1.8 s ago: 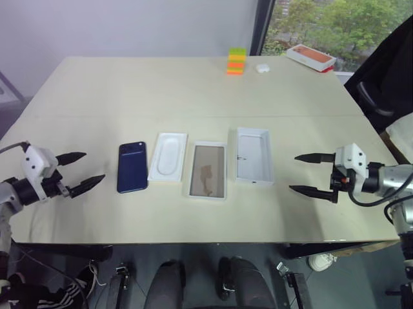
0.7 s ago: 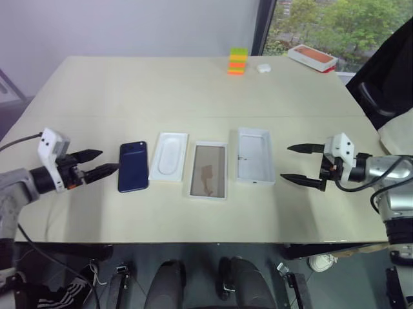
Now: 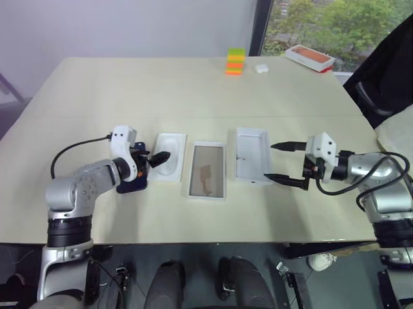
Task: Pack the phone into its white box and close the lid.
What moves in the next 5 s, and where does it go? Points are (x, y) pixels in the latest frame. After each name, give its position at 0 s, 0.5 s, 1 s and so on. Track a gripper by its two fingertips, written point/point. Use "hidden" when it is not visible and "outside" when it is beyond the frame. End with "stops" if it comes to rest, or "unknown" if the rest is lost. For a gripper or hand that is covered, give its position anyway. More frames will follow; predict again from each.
white insert tray: (168, 157) (169, 157) (170, 157) (170, 157) (170, 157) (172, 157) (176, 158) (176, 160) (176, 159) (193, 155) (209, 161)
left gripper: (150, 153)/(170, 154) (157, 152)/(175, 154) (163, 152)/(179, 153) (164, 152)/(178, 154) (164, 149)/(178, 151) (164, 149)/(178, 148) (164, 155)/(172, 154) (164, 158)/(169, 157) (166, 157)/(169, 156) (182, 153)/(185, 152) (200, 157)/(204, 156)
right gripper: (270, 146)/(263, 174) (265, 144)/(258, 174) (259, 142)/(253, 173) (256, 141)/(249, 172) (255, 142)/(248, 172) (254, 143)/(248, 173) (253, 147)/(247, 177) (252, 149)/(247, 179) (255, 152)/(249, 181) (264, 157)/(259, 185) (268, 158)/(264, 187)

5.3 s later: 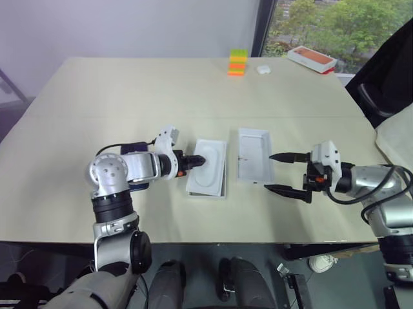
dark blue phone: (132, 167) (132, 167) (132, 167) (132, 167) (132, 167) (132, 167) (132, 167) (130, 168) (128, 169) (132, 168) (146, 166)
left gripper: (201, 160)/(206, 160) (192, 153)/(208, 154) (164, 132)/(181, 138) (158, 142)/(170, 156) (156, 144)/(168, 158) (157, 143)/(169, 157) (153, 142)/(166, 154) (130, 153)/(140, 158) (106, 165)/(114, 162) (117, 165)/(124, 161) (133, 164)/(140, 159)
right gripper: (268, 157)/(263, 185) (267, 155)/(261, 183) (250, 133)/(238, 157) (216, 152)/(216, 153) (202, 156)/(202, 158) (199, 170)/(198, 172) (202, 165)/(201, 167) (180, 160)/(179, 162) (158, 155)/(157, 157) (166, 165)/(165, 167) (172, 164)/(171, 166)

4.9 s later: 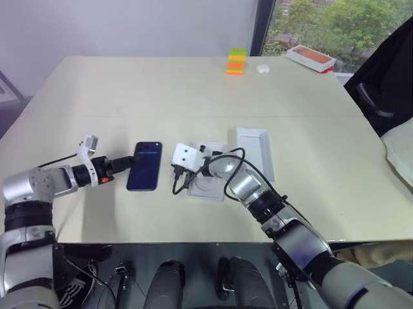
dark blue phone: (145, 166) (154, 167) (159, 167) (163, 168) (161, 164) (160, 164) (161, 165) (158, 164) (156, 164) (168, 154) (162, 151)
left gripper: (130, 164)/(138, 159) (141, 164)/(148, 160) (146, 164)/(155, 160) (151, 165)/(158, 163) (159, 163)/(166, 160) (161, 165)/(165, 164) (163, 170)/(166, 169) (159, 169)/(162, 168) (158, 167)/(161, 165) (170, 160)/(174, 158) (165, 156)/(168, 154)
right gripper: (172, 164)/(172, 166) (170, 165)/(169, 167) (174, 165)/(173, 167) (176, 165)/(176, 167) (176, 165)/(176, 167) (175, 165)/(174, 167) (176, 165)/(175, 167) (175, 164)/(174, 166) (203, 154)/(196, 179) (204, 182)/(204, 212) (205, 188)/(205, 200)

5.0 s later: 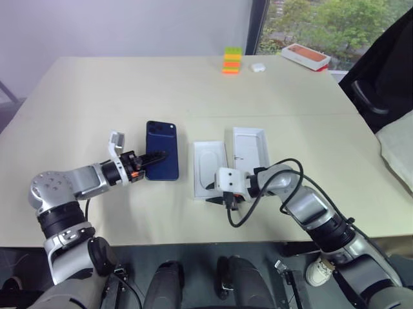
dark blue phone: (162, 151) (162, 151) (170, 152) (179, 154) (185, 156) (185, 161) (188, 162) stops
white insert tray: (211, 169) (204, 165) (195, 164) (191, 164) (188, 164) (188, 164) (188, 164) (188, 164) hidden hidden hidden
white box base: (211, 170) (204, 166) (195, 165) (191, 165) stops
left gripper: (165, 156)/(168, 154) (164, 156)/(167, 154) (171, 157)/(174, 155) (180, 158)/(183, 157) (185, 160)/(188, 158) (183, 159)/(197, 153) (179, 161)/(195, 156) (175, 162)/(188, 158) (167, 157)/(178, 155) (158, 152)/(170, 157) (148, 147)/(162, 159)
right gripper: (205, 188)/(205, 200) (199, 185)/(197, 195) (204, 175)/(201, 190) (219, 165)/(214, 185) (232, 155)/(225, 181) (228, 156)/(221, 182) (224, 157)/(216, 182) (222, 157)/(215, 182) (217, 156)/(210, 179) (205, 159)/(200, 172) (192, 162)/(190, 165)

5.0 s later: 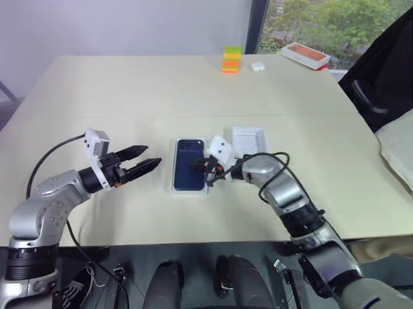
white box lid with phone picture: (250, 155) (250, 155) (250, 155) (250, 155) (249, 155) (249, 154) (248, 154) (249, 153) (240, 142) (203, 117) (190, 115)
left gripper: (148, 147)/(162, 159) (150, 137)/(164, 153) (150, 134)/(162, 151) (151, 131)/(165, 147) (152, 131)/(166, 145) (152, 131)/(166, 145) (152, 132)/(166, 145) (152, 131)/(167, 144) (150, 131)/(165, 144) (136, 128)/(152, 141) (128, 128)/(143, 140)
right gripper: (192, 162)/(190, 165) (232, 131)/(214, 150) (249, 137)/(230, 144) (238, 142)/(220, 149) (230, 146)/(215, 151) (224, 148)/(215, 150) (219, 149)/(214, 149) (221, 148)/(217, 148) (215, 137)/(212, 137) (198, 108)/(195, 107) (186, 103)/(183, 101)

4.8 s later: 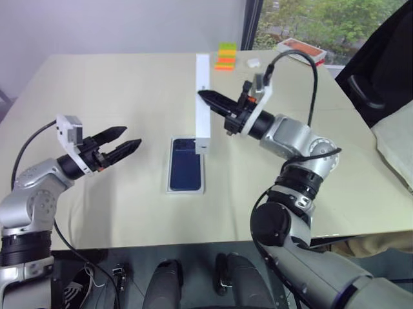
white box lid with phone picture: (203, 106) (170, 127) (157, 139) (160, 141) (160, 146) (158, 153) (162, 154) (171, 157) (176, 160) stops
left gripper: (127, 127)/(142, 140) (129, 128)/(143, 140) (127, 130)/(142, 141) (128, 134)/(135, 140) (134, 137)/(136, 138) (144, 144)/(146, 145) (154, 149)/(156, 151) (167, 150)/(169, 152) (175, 149)/(177, 150) (157, 142)/(158, 144) (150, 149)/(151, 150)
right gripper: (200, 94)/(197, 92) (164, 116)/(161, 115) (150, 127)/(147, 126) (152, 128)/(150, 126) (153, 133)/(150, 131) (157, 143)/(148, 132) (190, 144)/(182, 133) (208, 144)/(215, 133) (208, 148)/(223, 131) (212, 151)/(222, 137) (215, 151)/(219, 146)

